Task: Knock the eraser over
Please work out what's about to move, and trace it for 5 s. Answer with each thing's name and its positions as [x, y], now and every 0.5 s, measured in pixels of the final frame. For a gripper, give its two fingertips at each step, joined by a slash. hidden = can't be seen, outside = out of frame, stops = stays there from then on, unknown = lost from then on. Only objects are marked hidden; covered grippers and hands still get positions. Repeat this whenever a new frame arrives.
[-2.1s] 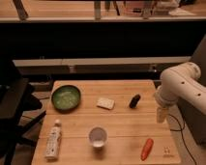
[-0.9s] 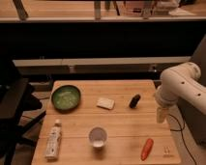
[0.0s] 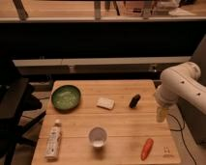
robot's right gripper: [159, 119]/[153, 96] [156, 115]/[151, 93] [153, 113]/[148, 92] [151, 112]/[146, 91] [151, 110]/[146, 90] [150, 109]/[146, 88] [150, 107]/[146, 87] [151, 106]/[147, 86] [150, 102]/[147, 87] [150, 99]/[148, 89] [148, 95]/[148, 94]

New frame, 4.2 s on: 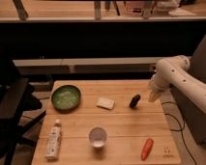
robot's right gripper: [151, 102]/[148, 87] [149, 96]/[148, 91] [146, 95]/[146, 94] [142, 96]/[141, 94] [140, 95]/[140, 94] [140, 95]/[139, 94] [139, 95]/[139, 94] stops

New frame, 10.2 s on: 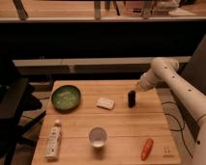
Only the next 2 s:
black eraser: [132, 99] [131, 99] [131, 99] [130, 99] [125, 100]

